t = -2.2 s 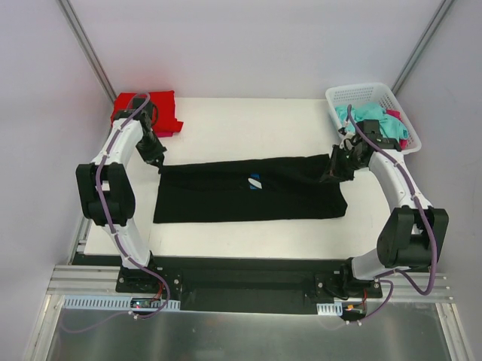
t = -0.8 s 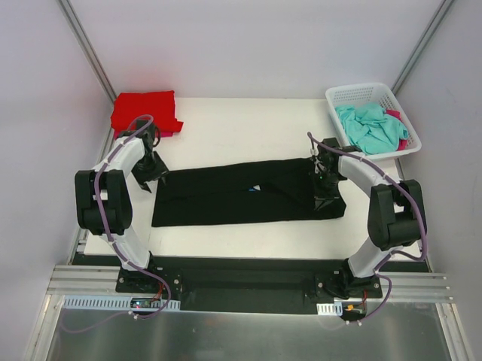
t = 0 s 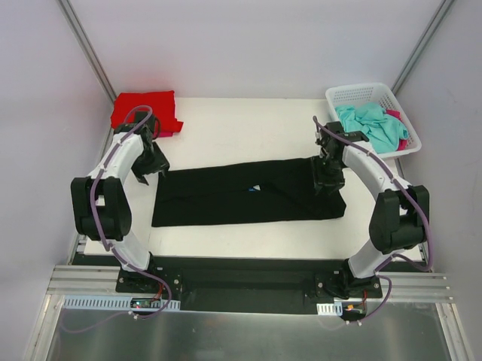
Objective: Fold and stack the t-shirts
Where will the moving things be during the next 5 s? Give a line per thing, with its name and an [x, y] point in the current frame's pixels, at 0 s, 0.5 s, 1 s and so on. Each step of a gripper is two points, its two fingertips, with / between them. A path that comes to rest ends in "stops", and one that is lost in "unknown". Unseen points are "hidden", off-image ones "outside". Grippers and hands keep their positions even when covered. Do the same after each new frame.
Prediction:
robot's left gripper: [149, 182]/[164, 175] [182, 178]/[197, 174] [181, 180]/[196, 176] [180, 184]/[195, 180] [179, 184]/[194, 180] [179, 183]/[193, 179] [180, 183]/[193, 179] [179, 185]/[192, 181] [184, 191]/[196, 188] [186, 195]/[199, 192] [185, 199]/[201, 195]
robot's right gripper: [317, 193]/[328, 192] [295, 172]/[303, 173] [293, 173]/[300, 174] [291, 177]/[296, 178] [290, 182]/[291, 182] [280, 196]/[280, 196] [270, 206]/[272, 206] [263, 220]/[268, 219] [286, 191]/[289, 190] [299, 187]/[303, 187] [300, 188]/[309, 188]

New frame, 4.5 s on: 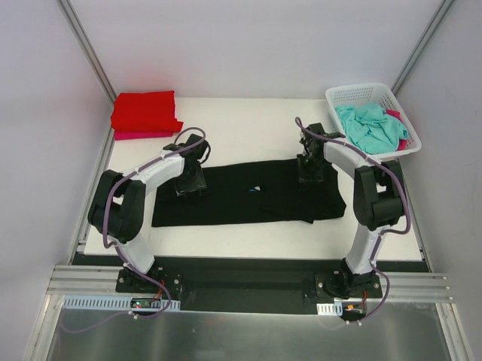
robot's left gripper: [186, 196]/[199, 193] [185, 200]/[202, 196] [190, 207]/[206, 203] [215, 220]/[232, 218] [225, 238]/[242, 238] [232, 225]/[255, 226] [239, 171]/[264, 175] [265, 165]/[285, 172] [266, 168]/[283, 172] [252, 159]/[268, 155] [239, 157]/[256, 154]
robot's right gripper: [300, 188]/[304, 188] [299, 187]/[309, 188] [296, 173]/[307, 174] [289, 161]/[301, 163] [280, 154]/[292, 156] [286, 144]/[299, 146] [318, 151]/[336, 154] [325, 176]/[343, 179] [307, 190]/[321, 192] [306, 195]/[320, 196] [307, 200]/[323, 202]

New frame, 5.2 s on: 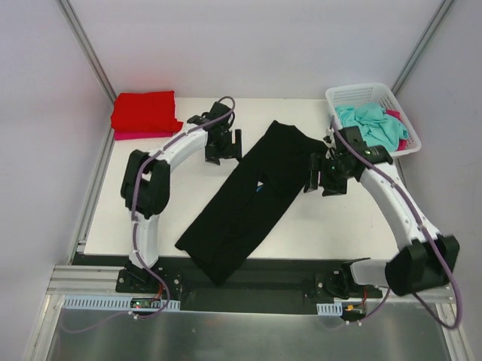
black t-shirt: [252, 199] [252, 199] [252, 199] [254, 202] [254, 205] [252, 206] [252, 206] [252, 206] [249, 204] [245, 200] [240, 190]
robot's left gripper: [221, 163]/[241, 161] [204, 202]/[225, 205] [209, 214]/[230, 216] [218, 224]/[239, 226] [233, 229]/[254, 232] [236, 225]/[258, 228] [228, 189]/[250, 190] [237, 161]/[255, 162] [232, 161]/[251, 160] [231, 152]/[249, 148] [227, 142]/[243, 135]
robot's right gripper: [306, 191]/[323, 194] [308, 161]/[322, 164] [308, 160]/[321, 164] [297, 152]/[309, 157] [282, 146]/[292, 152] [286, 150]/[297, 155] [295, 167]/[296, 167] [279, 169]/[291, 171] [273, 160]/[291, 163] [272, 158]/[292, 164] [277, 139]/[295, 147]

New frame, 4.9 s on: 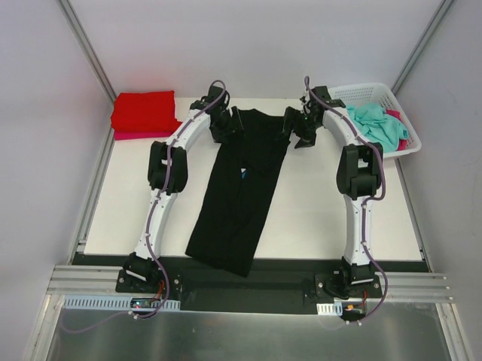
robot's left gripper: [228, 142]/[243, 135] [207, 156]/[228, 150] [190, 177]/[214, 172] [200, 194]/[225, 189] [211, 204]/[236, 199] [223, 202]/[247, 197] [220, 197]/[245, 192] [207, 199]/[234, 195] [215, 136]/[229, 133] [220, 159]/[220, 159] [223, 158]/[223, 158]
robot's right gripper: [277, 140]/[295, 147] [277, 152]/[296, 160] [276, 147]/[294, 156] [274, 151]/[291, 160] [263, 133]/[276, 144] [259, 128]/[270, 140] [267, 137]/[279, 149] [262, 154]/[278, 162] [276, 155]/[282, 155] [266, 167]/[266, 167] [250, 169]/[250, 169]

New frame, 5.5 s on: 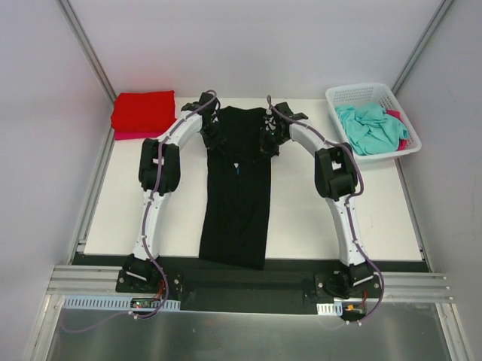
black t-shirt: [237, 186] [238, 181] [238, 177] stops
robot's left gripper: [224, 152]/[224, 152] [225, 144]/[226, 144] [214, 148]/[228, 141] [198, 186]/[217, 179] [197, 219]/[216, 213] [197, 233]/[215, 227] [197, 243]/[209, 239] [197, 243]/[206, 239] [199, 238]/[200, 238] stops
robot's right gripper: [254, 161]/[254, 161] [263, 149]/[263, 149] [265, 148]/[272, 153] [266, 181]/[277, 186] [267, 216]/[277, 219] [263, 223]/[272, 225] [263, 229]/[272, 231] [261, 231]/[270, 233] [259, 230]/[269, 232] [251, 238]/[263, 240] [254, 244]/[265, 246]

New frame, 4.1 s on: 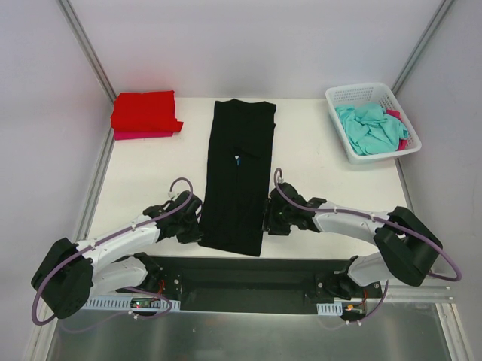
black t-shirt: [238, 176] [238, 176] [238, 176] [239, 177] [241, 178] [243, 181] [243, 181] [243, 176] [242, 168] [242, 162] [242, 159]
robot's left gripper: [199, 238]/[200, 238] [200, 238]/[201, 237] [201, 238]/[202, 237] [202, 237]/[203, 237] [205, 240]/[206, 240] [223, 252]/[224, 251] [219, 247]/[220, 246] [217, 239]/[219, 239] [217, 221]/[218, 221] [216, 204]/[217, 204] [212, 186]/[213, 185]
robot's right gripper: [257, 230]/[268, 233] [251, 239]/[262, 242] [254, 245]/[265, 247] [247, 248]/[250, 249] [255, 247]/[255, 247] [267, 255]/[267, 255] [274, 250]/[274, 250] [273, 241]/[273, 241] [276, 221]/[276, 221] [273, 202]/[273, 202] [269, 182]/[269, 182]

